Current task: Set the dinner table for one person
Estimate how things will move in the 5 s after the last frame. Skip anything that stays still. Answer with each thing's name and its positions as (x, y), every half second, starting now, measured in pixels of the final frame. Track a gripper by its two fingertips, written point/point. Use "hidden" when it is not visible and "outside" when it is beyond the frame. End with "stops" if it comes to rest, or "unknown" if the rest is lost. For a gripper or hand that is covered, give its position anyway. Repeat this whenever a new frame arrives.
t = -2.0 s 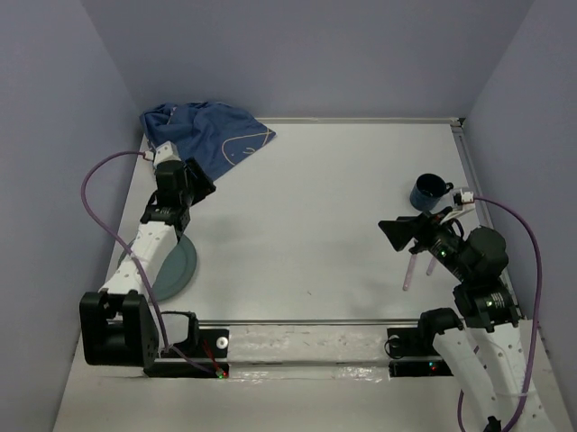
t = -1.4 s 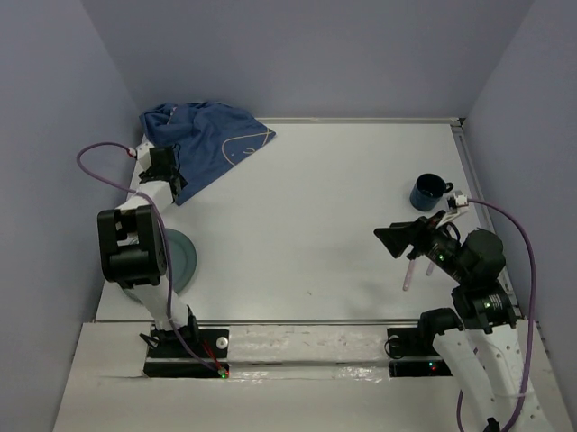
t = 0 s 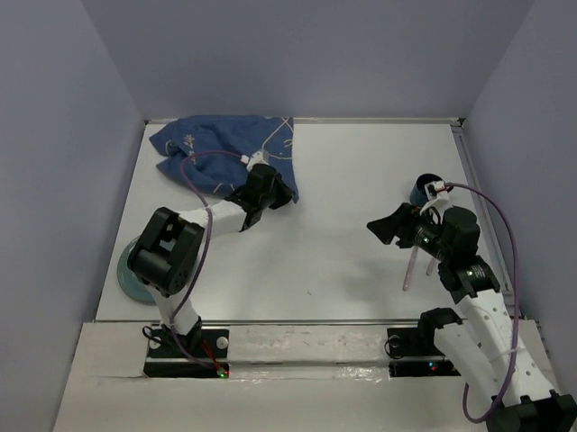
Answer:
blue cloth placemat: (231, 156) (269, 183) (269, 183) (269, 183) (269, 183) (268, 184) (268, 185) (268, 185) (275, 188) (288, 194) (287, 189)
robot's left gripper: (293, 191)/(293, 191) (347, 215)/(365, 211) (218, 204)/(230, 192) (191, 220)/(197, 207) (193, 207)/(198, 195) (196, 197)/(196, 197) (195, 193)/(195, 193) (195, 198)/(195, 198) (196, 191)/(196, 191) (174, 157)/(174, 157) (186, 143)/(186, 143)
robot's right gripper: (367, 223)/(382, 224) (370, 219)/(386, 223) (349, 223)/(364, 226) (345, 219)/(359, 221) (342, 222)/(358, 225) (341, 215)/(354, 222) (339, 227)/(350, 237) (338, 225)/(341, 230) (353, 203)/(353, 203) (393, 155)/(393, 155) (378, 131)/(378, 131)

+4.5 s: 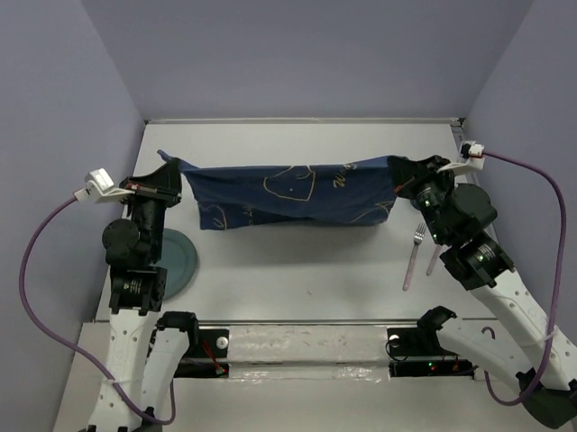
blue cloth placemat: (288, 193) (286, 193) (296, 143) (294, 142) (292, 193) (295, 199) (297, 206) stops
robot's left gripper: (175, 157)/(175, 157) (185, 146)/(185, 146) (192, 73)/(192, 73) (213, 172)/(213, 172) (217, 229)/(217, 229) (216, 226)/(216, 226) (210, 230)/(221, 218) (203, 219)/(220, 207) (184, 191)/(214, 191) (191, 200)/(221, 201) (199, 203)/(228, 208)
robot's right gripper: (393, 155)/(393, 155) (380, 134)/(380, 134) (400, 53)/(400, 53) (383, 162)/(383, 162) (372, 230)/(372, 230) (376, 244)/(376, 244) (375, 250)/(385, 256) (379, 232)/(384, 234) (357, 249)/(357, 249) (370, 258)/(370, 258) (424, 188)/(433, 193)

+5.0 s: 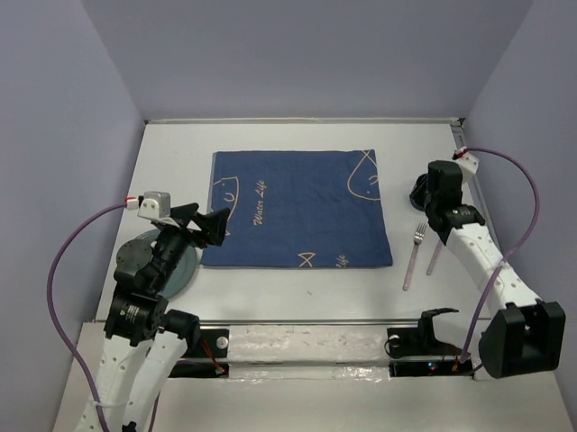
dark blue mug: (428, 192) (428, 192) (428, 192) (406, 171) (365, 148) (355, 159) stops
robot's left gripper: (198, 203)/(228, 208) (205, 208)/(234, 215) (206, 209)/(235, 216) (206, 208)/(235, 216) (206, 208)/(236, 215) (206, 208)/(236, 214) (207, 208)/(236, 214) (202, 206)/(232, 210) (167, 206)/(199, 198) (158, 207)/(190, 197) (162, 205)/(193, 196)
robot's right gripper: (420, 188)/(428, 193) (443, 187)/(452, 194) (442, 195)/(444, 196) (429, 173)/(429, 173) (384, 140)/(384, 140) (370, 154)/(370, 154) (371, 158)/(371, 158) (361, 148)/(379, 152) (245, 207)/(259, 205) (203, 243)/(213, 242) (187, 248)/(194, 248)

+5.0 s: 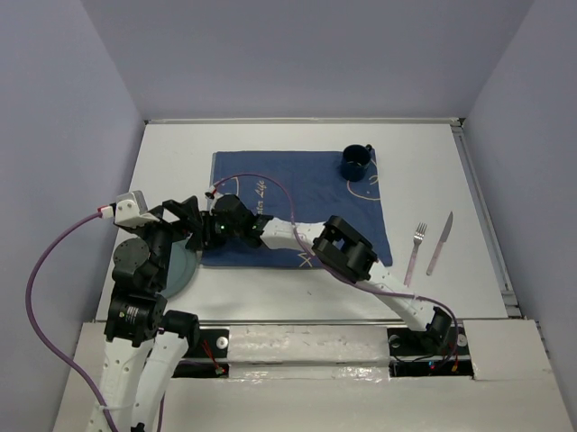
grey-green plate: (157, 265) (157, 264) (160, 259) (169, 242) (186, 219) (235, 200) (280, 191) (291, 202) (292, 207) stops
robot's left gripper: (162, 205)/(193, 196) (162, 204)/(194, 196) (164, 204)/(195, 196) (161, 204)/(192, 195) (156, 205)/(187, 196) (159, 204)/(190, 197) (164, 203)/(195, 196) (165, 203)/(196, 196) (167, 202)/(198, 196) (193, 207)/(223, 209) (190, 214)/(220, 221)
robot's right gripper: (187, 248)/(193, 248) (188, 252)/(189, 252) (190, 247)/(191, 247) (196, 220)/(197, 220) (212, 201)/(212, 201) (291, 191)/(291, 192) (319, 183)/(319, 183) (318, 195)/(318, 196) (322, 195)/(337, 208) (385, 222)/(395, 231) (406, 254)/(417, 264)

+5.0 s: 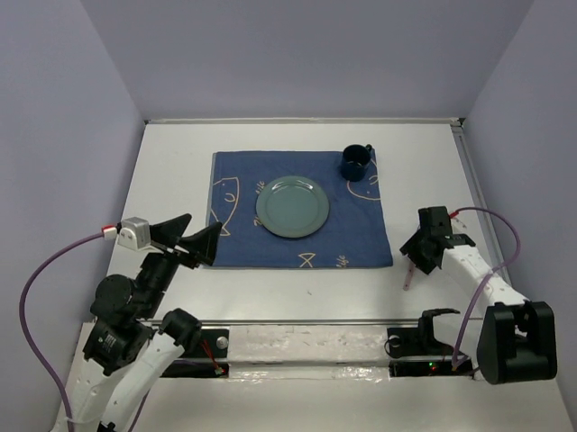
pink-handled fork: (414, 257) (415, 256) (378, 234) (291, 206) (245, 213) stops
pink-handled knife: (440, 243) (440, 243) (440, 243) (440, 243) (440, 243) (440, 243) (440, 243) (440, 243) (440, 243) (442, 242) (411, 227)
robot's right gripper: (406, 254)/(417, 264) (410, 259)/(413, 261) (412, 237)/(413, 237) (274, 203)/(275, 203) (243, 214)/(244, 214) (240, 217)/(242, 217) (240, 213)/(253, 214) (428, 218)/(439, 231) (436, 243)/(447, 259) (433, 246)/(434, 247) (433, 240)/(433, 240)

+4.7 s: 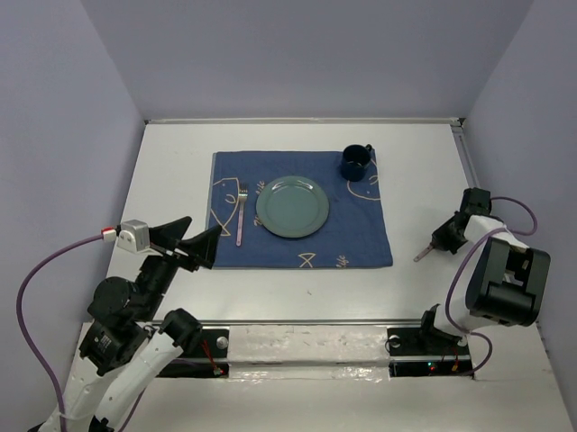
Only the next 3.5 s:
pink-handled knife: (441, 239) (386, 216) (347, 207) (339, 209) stops
robot's left gripper: (191, 216)/(219, 224) (194, 216)/(223, 223) (197, 211)/(228, 214) (194, 208)/(225, 209) (194, 207)/(225, 208) (195, 207)/(226, 208) (187, 205)/(218, 205) (183, 201)/(214, 202)
robot's right gripper: (434, 244)/(434, 244) (409, 203)/(409, 203) (347, 227)/(347, 227) (342, 219)/(342, 219) (343, 218)/(343, 218) (334, 215)/(349, 217) (344, 189)/(370, 187) (424, 213)/(447, 203)

